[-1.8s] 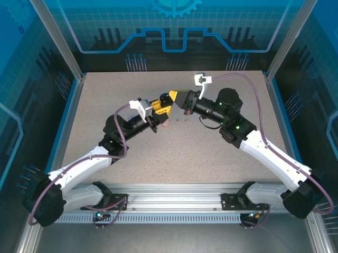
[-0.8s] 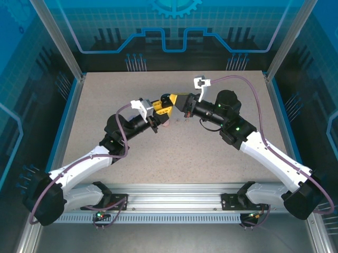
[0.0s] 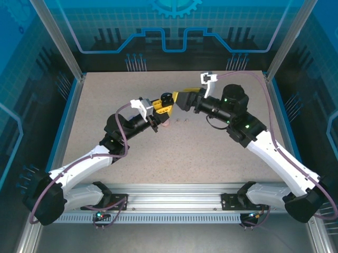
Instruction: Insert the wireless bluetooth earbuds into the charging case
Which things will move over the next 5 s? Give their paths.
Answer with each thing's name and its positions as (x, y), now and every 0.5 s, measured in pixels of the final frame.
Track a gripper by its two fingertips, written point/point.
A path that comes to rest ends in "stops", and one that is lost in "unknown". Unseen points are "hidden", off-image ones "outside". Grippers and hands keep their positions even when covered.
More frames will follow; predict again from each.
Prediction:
black charging case: (167, 100) (171, 103) (172, 104) (174, 104) (174, 103) (177, 105) (178, 107) (179, 109) (192, 112) (206, 116) (217, 121)
robot's left gripper: (169, 102)/(171, 106) (172, 106)/(174, 109) (173, 107)/(175, 110) (176, 107)/(177, 111) (175, 106)/(177, 109) (178, 108)/(180, 112) (179, 108)/(181, 112) (180, 110)/(182, 113) (183, 115)/(185, 117) (203, 120)/(205, 120) (217, 128)/(219, 127)
robot's right gripper: (175, 93)/(184, 91) (178, 75)/(179, 75) (164, 94)/(165, 94) (175, 97)/(177, 96) (176, 93)/(178, 93) (175, 83)/(176, 83) (172, 94)/(172, 94) (181, 102)/(181, 102) (210, 104)/(220, 106) (224, 112)/(235, 117) (228, 112)/(238, 118)

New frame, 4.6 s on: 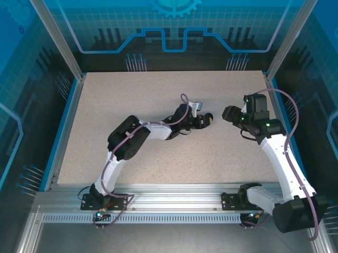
black charging case: (209, 117) (218, 122) (219, 124) (220, 124) (220, 124) (220, 124) (220, 124) (220, 124) (220, 124) (220, 124) hidden
robot's left gripper: (208, 121)/(210, 121) (217, 128)/(219, 128) (214, 128)/(224, 126) (199, 117)/(215, 118) (163, 108)/(181, 109) (131, 112)/(147, 106) (117, 114)/(131, 104) (119, 115)/(132, 105) (119, 114)/(132, 104) (121, 115)/(134, 105) (123, 120)/(134, 110)
robot's right gripper: (226, 113)/(236, 118) (228, 112)/(237, 118) (228, 111)/(238, 117) (229, 110)/(239, 117) (206, 111)/(219, 115) (173, 106)/(186, 109) (163, 116)/(175, 119) (160, 117)/(171, 119) (159, 120)/(170, 122) (161, 121)/(169, 123) (157, 124)/(165, 125)

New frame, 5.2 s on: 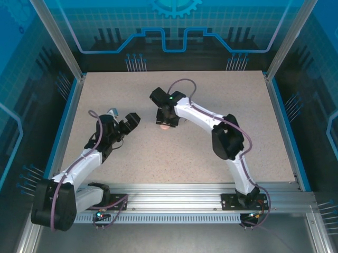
pink charging case: (165, 125) (191, 136) (187, 131) (182, 128) (180, 126) (179, 126) stops
robot's left gripper: (128, 126)/(138, 117) (155, 135)/(165, 130) (169, 133)/(178, 131) (173, 132)/(180, 129) (176, 128)/(180, 126) (178, 126)/(180, 125) (178, 128)/(180, 128) (174, 124)/(175, 124) stops
robot's right gripper: (162, 123)/(169, 125) (188, 133)/(194, 137) (185, 127)/(190, 132) (179, 122)/(184, 128) (177, 123)/(183, 128) (177, 121)/(183, 127) (182, 113)/(190, 122) (190, 117)/(198, 120) (182, 123)/(189, 123) (181, 125)/(186, 125) (186, 127)/(191, 127)

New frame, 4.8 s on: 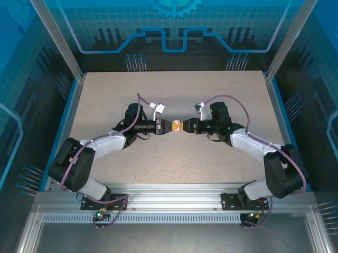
pink charging case: (177, 125) (177, 124) (177, 124) (178, 121) (180, 116) (182, 111) (185, 107) (187, 104) (186, 107) (182, 113) (181, 114)
robot's left gripper: (175, 126)/(177, 126) (176, 125)/(177, 126) (176, 125)/(177, 126) (176, 124)/(177, 125) (172, 121)/(179, 123) (147, 105)/(161, 103) (145, 104)/(159, 103) (162, 103)/(174, 108) (172, 116)/(178, 119) (176, 116)/(180, 118) (178, 116)/(180, 118)
robot's right gripper: (181, 125)/(187, 125) (186, 127)/(190, 127) (180, 127)/(183, 127) (179, 125)/(180, 125) (181, 120)/(181, 120) (187, 113)/(187, 113) (188, 101)/(188, 101) (193, 100)/(193, 100) (192, 108)/(192, 107) (186, 112)/(186, 112) (185, 113)/(185, 113)

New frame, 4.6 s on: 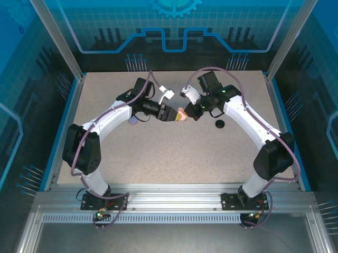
pink charging case: (182, 114) (181, 114) (181, 114) (181, 113) (174, 111) (164, 100) (157, 89) (154, 87) stops
robot's left gripper: (176, 116)/(180, 118) (178, 116)/(180, 118) (179, 117)/(180, 118) (180, 116)/(181, 117) (174, 116)/(176, 117) (164, 103)/(167, 105) (157, 90)/(160, 92) (155, 89)/(158, 90) stops
robot's right gripper: (186, 112)/(186, 112) (184, 113)/(185, 113) (184, 112)/(184, 112) (184, 112)/(186, 110) (197, 97)/(205, 94) (188, 110)/(196, 111) (176, 117)/(183, 120) (174, 117)/(180, 119) (176, 119)/(181, 120) stops

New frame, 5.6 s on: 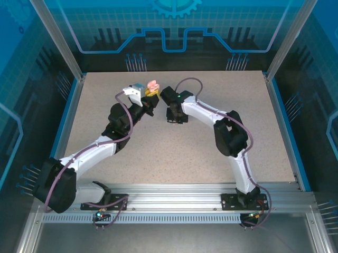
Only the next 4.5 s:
pink charging case: (153, 86) (154, 92) (161, 96) (168, 100) (175, 104) stops
pink earbud: (175, 122) hidden hidden hidden hidden hidden hidden hidden (177, 106) (176, 107)
robot's left gripper: (154, 89)/(157, 90) (155, 94)/(158, 96) (165, 100)/(168, 103) (174, 106)/(176, 109) (176, 106)/(178, 109) stops
robot's right gripper: (175, 121)/(177, 121) (182, 106)/(184, 107) (189, 88)/(192, 88) (184, 92)/(187, 90) (178, 99)/(180, 97) (178, 101)/(179, 99) stops

